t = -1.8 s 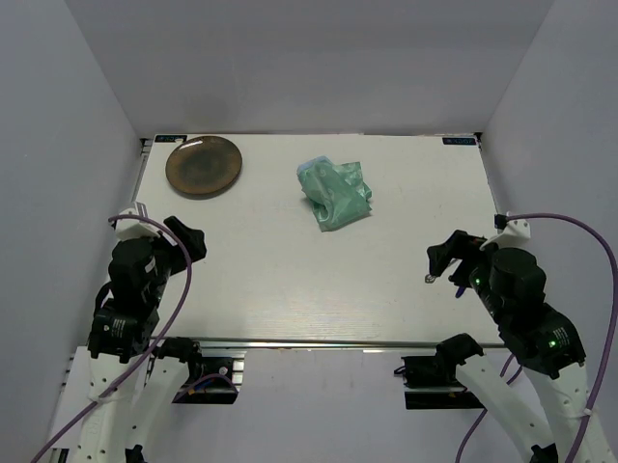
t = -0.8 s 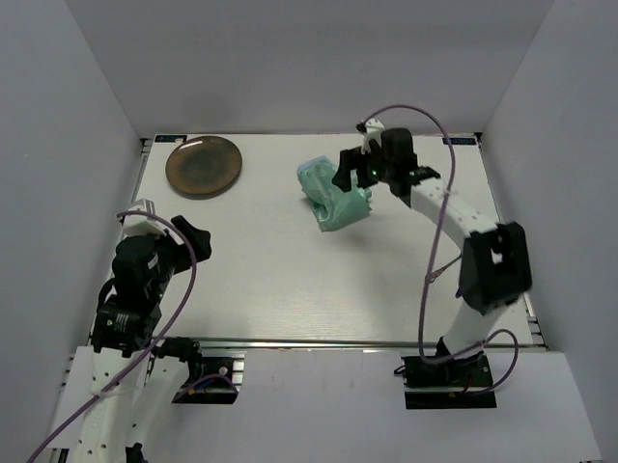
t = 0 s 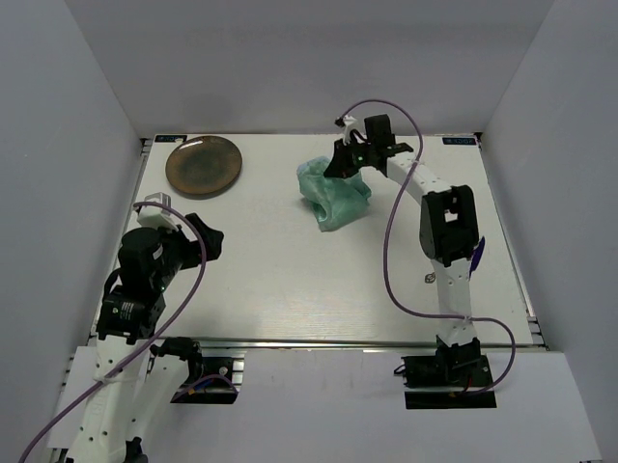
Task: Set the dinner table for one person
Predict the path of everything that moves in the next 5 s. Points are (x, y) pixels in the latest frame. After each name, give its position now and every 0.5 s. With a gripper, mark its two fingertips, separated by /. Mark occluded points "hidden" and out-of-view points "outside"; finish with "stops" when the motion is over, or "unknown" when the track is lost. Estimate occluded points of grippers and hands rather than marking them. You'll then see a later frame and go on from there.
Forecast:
green cloth placemat: (334, 193) (318, 215) (312, 221) (312, 222) (309, 224) (310, 226) (317, 216) (324, 206) (326, 192) (334, 164) (336, 151)
robot's left gripper: (189, 239)/(221, 232) (174, 244)/(206, 232) (180, 245)/(210, 231) (188, 247)/(217, 233) (215, 236)/(241, 220) (249, 212)/(269, 199) (266, 202)/(271, 199) (257, 175)/(257, 175) (215, 161)/(215, 161) (234, 76)/(234, 76) (242, 132)/(242, 132)
robot's right gripper: (325, 173)/(325, 173) (317, 273)/(323, 254) (335, 265)/(355, 257) (303, 190)/(329, 196) (327, 219)/(327, 219) (338, 234)/(338, 234) (338, 236)/(338, 236) (382, 205)/(382, 205) (425, 186)/(425, 186) (422, 77)/(422, 77) (427, 147)/(427, 147)

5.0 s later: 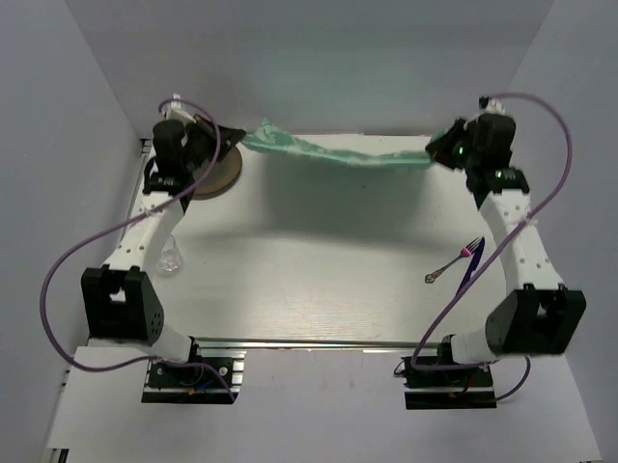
green cloth placemat: (335, 153) (333, 218) stops
round brown plate: (204, 166) (204, 166) (204, 166) (204, 166) (204, 166) (204, 166) (204, 166) (204, 166) (204, 165) (207, 164) (230, 160)
robot's left gripper: (242, 132)/(242, 132) (224, 254)/(242, 239) (219, 216)/(241, 195) (215, 207)/(236, 186) (211, 206)/(233, 186) (203, 211)/(222, 187) (204, 213)/(215, 187) (200, 204)/(204, 185) (201, 193)/(201, 191) (198, 191)/(198, 189) (199, 181)/(199, 180)
robot's right gripper: (427, 147)/(427, 147) (420, 228)/(442, 243) (389, 214)/(413, 226) (385, 209)/(409, 219) (385, 201)/(409, 212) (382, 189)/(404, 201) (360, 214)/(375, 215) (360, 255)/(363, 241) (361, 261)/(363, 246) stops

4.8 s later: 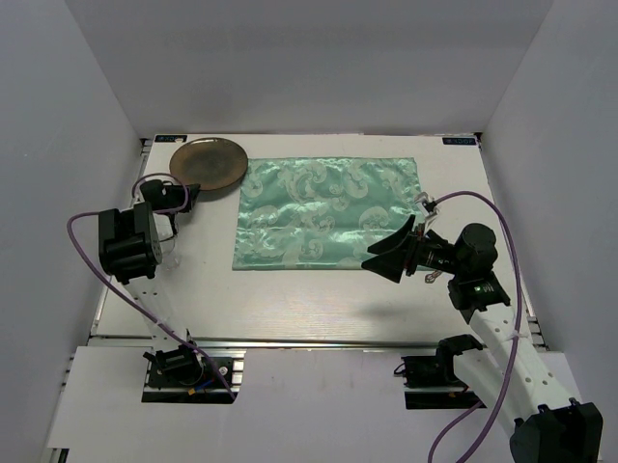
round brown plate: (209, 164) (258, 154) (309, 165) (332, 196) (331, 205) stops
clear drinking glass: (164, 252) (164, 252) (164, 252) hidden hidden hidden hidden (164, 252) (164, 252) (182, 242) (240, 211)
robot's left gripper: (198, 186)/(198, 184) (207, 162)/(207, 161) (292, 186)/(293, 185) (301, 210)/(302, 209) (301, 215)/(302, 214) (298, 220)/(309, 205) (239, 223)/(261, 202) (146, 252)/(158, 222) (142, 263)/(151, 233) (161, 267)/(162, 264) (230, 222)/(234, 219)
robot's right gripper: (362, 262)/(367, 248) (363, 249)/(374, 243) (391, 226)/(410, 233) (397, 229)/(416, 236) (394, 232)/(414, 238) (392, 235)/(411, 241) (385, 235)/(405, 240) (367, 236)/(386, 240) (354, 237)/(371, 238) (345, 238)/(363, 237) (287, 217)/(312, 212)

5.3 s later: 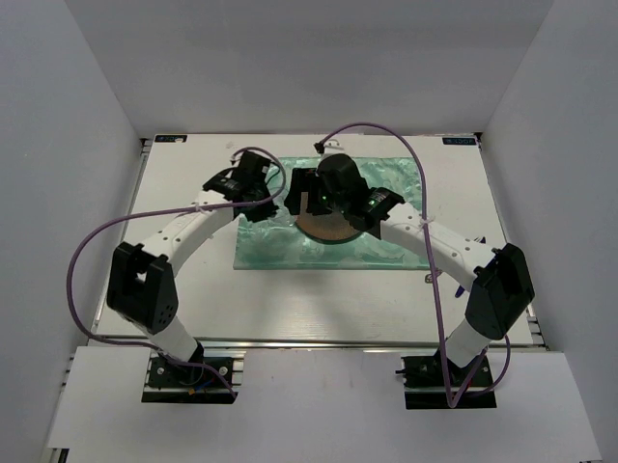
clear drinking glass: (280, 209) (294, 207) (301, 206) (341, 162) (386, 160) (393, 164) stops
robot's left gripper: (268, 216)/(272, 214) (286, 213)/(290, 212) (277, 212)/(303, 204) (234, 203)/(265, 186) (202, 243)/(237, 234) (203, 246)/(238, 238) (191, 249)/(225, 237) (188, 251)/(223, 239) (197, 251)/(231, 242) stops
robot's right gripper: (286, 202)/(314, 199) (301, 201)/(321, 201) (311, 206)/(312, 206) (349, 166)/(351, 166) (407, 160)/(408, 161) (393, 156)/(417, 163) (463, 182)/(487, 201) (462, 263)/(484, 286) (462, 275)/(483, 292) (467, 274)/(469, 275) (472, 277)/(473, 278)

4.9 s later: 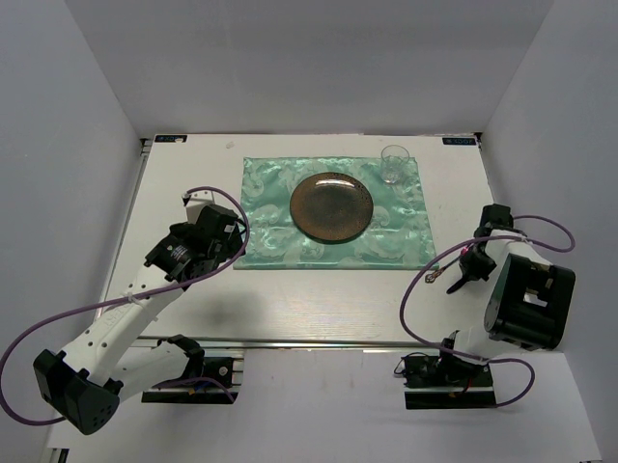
dark blue knife: (469, 270) (440, 244) (417, 227) (406, 223) (401, 224) stops
iridescent ornate fork: (454, 260) (454, 260) (454, 260) (454, 260) (454, 260) (454, 260) (454, 260) (454, 262) (428, 245) (337, 225) (273, 226)
robot's left gripper: (198, 252)/(233, 243) (201, 250)/(236, 242) (202, 246)/(237, 240) (203, 246)/(238, 241) (205, 246)/(240, 241) (206, 246)/(241, 241) (206, 245)/(241, 241) (207, 245)/(242, 241) (206, 245)/(241, 240) (184, 253)/(218, 240) (175, 258)/(209, 242)
robot's right gripper: (469, 277)/(470, 277) (452, 242)/(454, 243) (414, 228)/(416, 228) (406, 230)/(407, 230) (397, 231)/(408, 231) (416, 203)/(443, 215) (448, 247)/(467, 266) (460, 257)/(460, 257) (468, 228)/(468, 228) (328, 213)/(328, 213) (271, 224)/(271, 224)

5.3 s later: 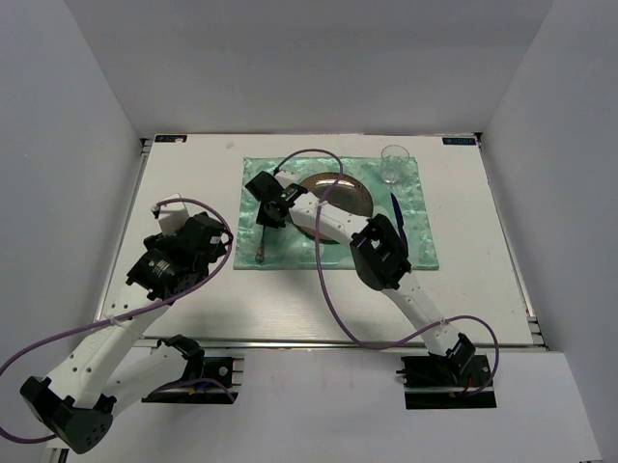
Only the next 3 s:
robot's left gripper: (175, 257)/(209, 242) (177, 255)/(211, 240) (179, 254)/(213, 239) (180, 253)/(215, 239) (181, 252)/(216, 238) (173, 254)/(207, 237) (151, 253)/(187, 234)
robot's right gripper: (266, 223)/(266, 223) (263, 224)/(263, 224) (269, 217)/(269, 217) (267, 215)/(267, 215) (260, 212)/(268, 215) (283, 198)/(311, 202) (404, 230)/(441, 233)

